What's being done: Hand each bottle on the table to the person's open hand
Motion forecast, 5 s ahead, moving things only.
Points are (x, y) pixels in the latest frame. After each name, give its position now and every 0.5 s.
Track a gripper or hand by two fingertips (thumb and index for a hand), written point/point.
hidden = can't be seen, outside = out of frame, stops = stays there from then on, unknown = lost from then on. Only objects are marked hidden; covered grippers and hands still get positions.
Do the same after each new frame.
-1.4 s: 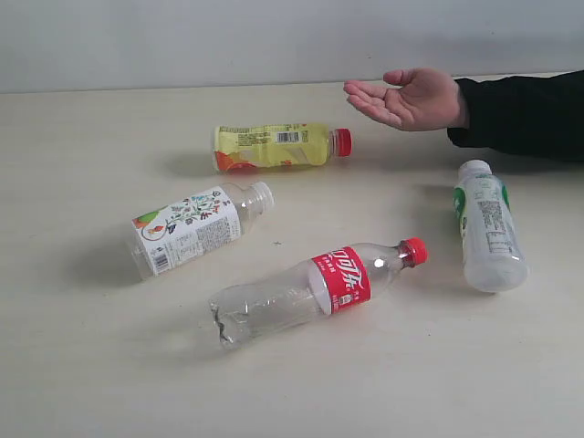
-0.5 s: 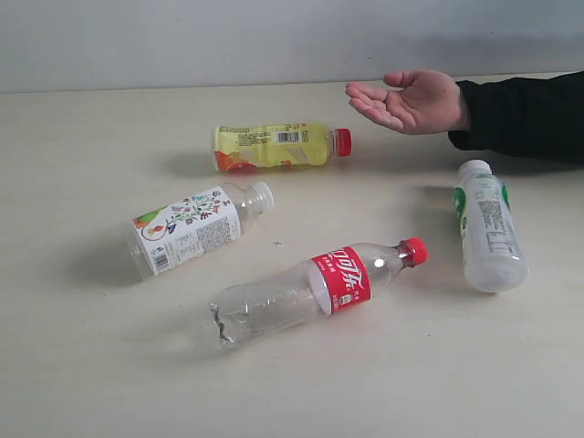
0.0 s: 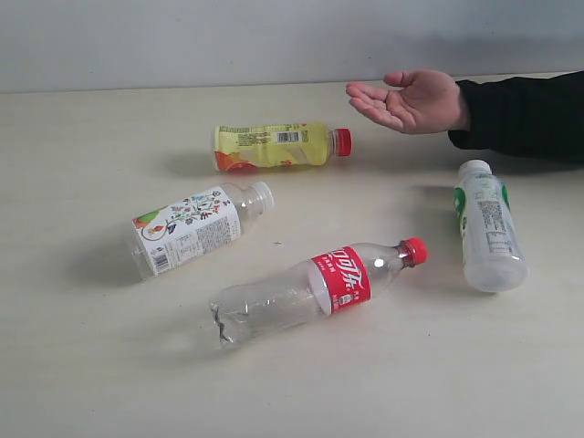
clear cola bottle with red label: (314, 291) (314, 291) (314, 291) (314, 291) (314, 291) (314, 291) (314, 291) (315, 289) (352, 205) (427, 94) (423, 83)
robot's left gripper: outside outside outside (42, 184)/(43, 184) (213, 329)/(218, 335) (269, 261)/(298, 331) (273, 273)/(297, 340) (274, 300)/(290, 347) (284, 273)/(305, 308) (505, 78)/(559, 43) (451, 132)/(481, 99)

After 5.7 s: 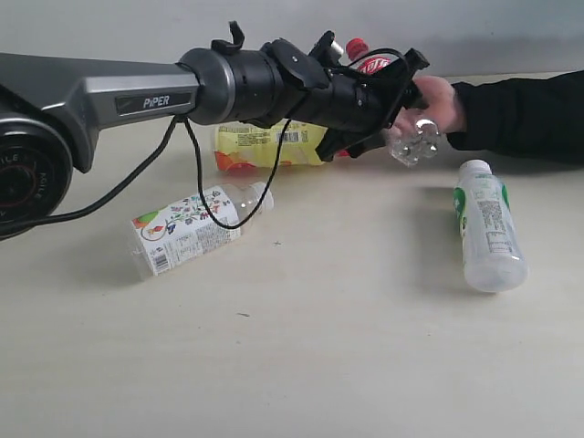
clear bottle with white floral label: (198, 228) (198, 228) (198, 228) (198, 228) (198, 228) (198, 228) (198, 228) (197, 229) (194, 231) (190, 234) (230, 232)
person's hand: (387, 80)/(358, 96) (439, 40)/(425, 56) (491, 0)/(493, 16) outside (427, 34)/(414, 56) (381, 59)/(367, 71) (380, 62)/(365, 73) (380, 64)/(365, 74) (380, 66)/(364, 76) stops
robot's left gripper: (410, 145)/(451, 109) (421, 153)/(475, 116) (409, 88)/(446, 85) (237, 132)/(238, 132) (163, 181)/(164, 182) (150, 142)/(153, 145) (142, 160)/(186, 223) (159, 194)/(198, 255) (166, 214)/(203, 273) (162, 229)/(186, 267) (205, 224)/(243, 269)

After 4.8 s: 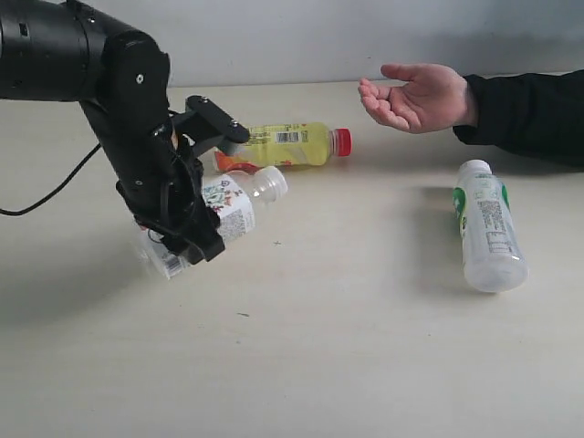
clear bottle with white floral label: (208, 223) (263, 246) (333, 184) (413, 66) (438, 33) (433, 34) (416, 60) (406, 80) (410, 82) (421, 72) hidden
person's hand: (381, 69)/(361, 80) (382, 68)/(362, 80) (384, 68)/(362, 82) (386, 69)/(361, 84) (388, 70)/(356, 87) (389, 71)/(357, 91) (392, 69)/(359, 92) (396, 67)/(360, 94) (401, 65)/(365, 94) (415, 59)/(379, 86) outside
robot's left gripper: (178, 223)/(209, 263) (239, 251)/(288, 300) (255, 244)/(316, 283) (415, 71)/(499, 52) (447, 51)/(513, 5) (459, 58)/(510, 3) (440, 99)/(473, 49) (431, 125)/(460, 81) (431, 129)/(472, 75) (461, 124)/(518, 76) (539, 151)/outside

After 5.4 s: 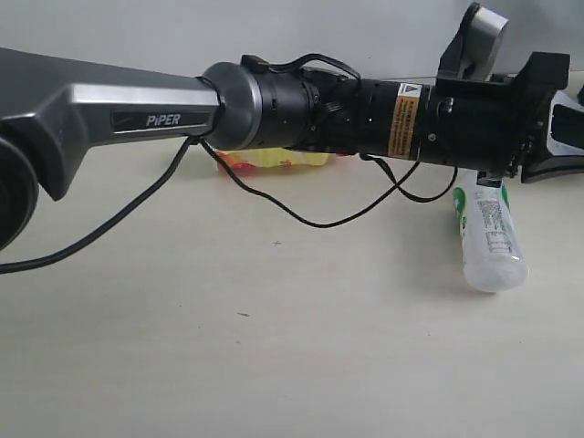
person's hand: outside (493, 0)/(483, 7) (411, 41)/(390, 60) (381, 60)/(354, 86) (381, 66)/(350, 94) stops
robot's left gripper: outside (497, 195)/(498, 195) (268, 190)/(269, 190) (73, 194)/(74, 194) outside (66, 217)/(67, 217) (161, 215)/(162, 215) (193, 190)/(193, 191) (206, 104)/(206, 105) (207, 99)/(207, 102) (251, 82)/(256, 126)

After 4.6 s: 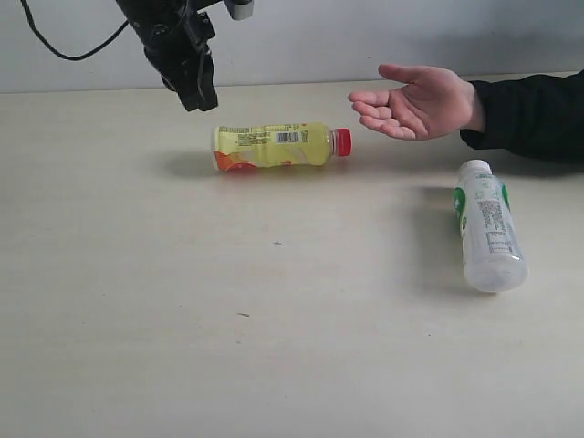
yellow bottle with red cap: (279, 147) (279, 147) (279, 147) (279, 147) (277, 144) (260, 95) (240, 56) (299, 73) (431, 60) (439, 78) (428, 99)
person's hand: (379, 68)/(349, 96) (378, 70)/(348, 97) (377, 72)/(346, 100) (376, 73)/(345, 101) (376, 73)/(345, 101) (378, 69)/(353, 93) (381, 67)/(351, 93) (391, 61)/(352, 95) (403, 75)/(362, 109) (409, 80)/(369, 109) (416, 80)/(380, 111)
robot's left gripper: (221, 93)/(225, 111) (258, 97)/(263, 144) (263, 110)/(267, 158) (262, 132)/(266, 178) (259, 142)/(262, 176) (237, 98)/(254, 130) (212, 72)/(248, 96) (286, 101)/(342, 106) (434, 99)/(495, 67) (458, 125)/(506, 89) (447, 145)/(489, 110)

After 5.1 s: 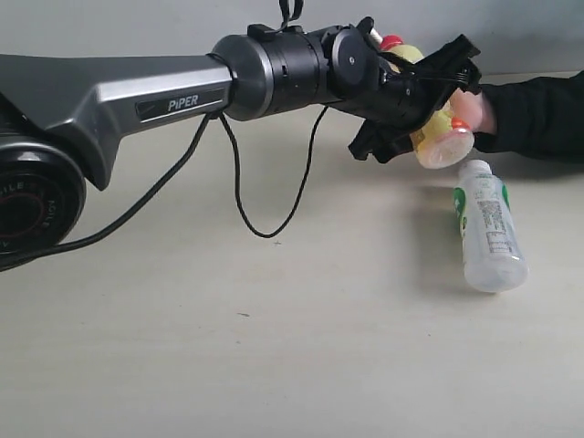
yellow bottle with red cap: (425, 105) (445, 93) hidden hidden hidden hidden hidden hidden hidden hidden hidden
person's hand: (418, 80)/(383, 111) (452, 66)/(411, 94) outside (399, 23)/(387, 53) (385, 62)/(374, 87) (380, 69)/(370, 92) (378, 78)/(363, 98) (376, 85)/(355, 101) (375, 87)/(350, 101) (376, 88)/(345, 101) (377, 87)/(345, 97)
robot's left gripper: (437, 152)/(502, 97) (437, 117)/(538, 78) (452, 115)/(453, 115) (204, 200)/(205, 200) (110, 273)/(111, 273) stops
robot's right gripper: outside outside outside outside outside outside outside outside (563, 187)/(564, 187) (541, 172)/(579, 177) (504, 162)/(564, 166)

